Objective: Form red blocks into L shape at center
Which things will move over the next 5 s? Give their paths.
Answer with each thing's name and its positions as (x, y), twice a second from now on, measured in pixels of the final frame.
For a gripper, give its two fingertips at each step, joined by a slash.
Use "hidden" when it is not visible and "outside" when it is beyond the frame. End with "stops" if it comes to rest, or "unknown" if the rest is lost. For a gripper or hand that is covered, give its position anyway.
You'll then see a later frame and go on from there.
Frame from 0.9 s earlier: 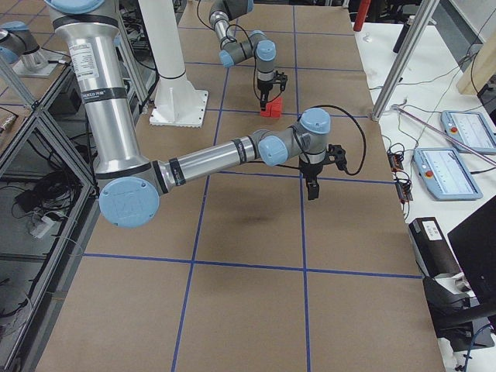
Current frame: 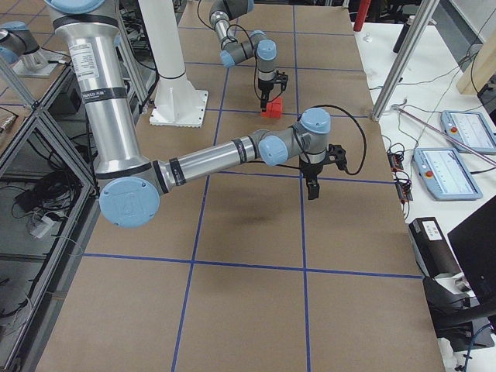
robot's left gripper: (266, 102)/(263, 113) (269, 97)/(266, 108) (282, 69)/(278, 79) (290, 29)/(285, 38) (283, 6)/(280, 15) outside outside stops
robot's right gripper: (306, 178)/(311, 198) (306, 178)/(312, 198) (303, 195)/(306, 217) (289, 229)/(293, 255) (267, 254)/(270, 282) (266, 254)/(268, 283) (267, 254)/(269, 283) (263, 258)/(264, 287) (255, 263)/(255, 292) (256, 261)/(256, 290) (257, 257)/(258, 285)

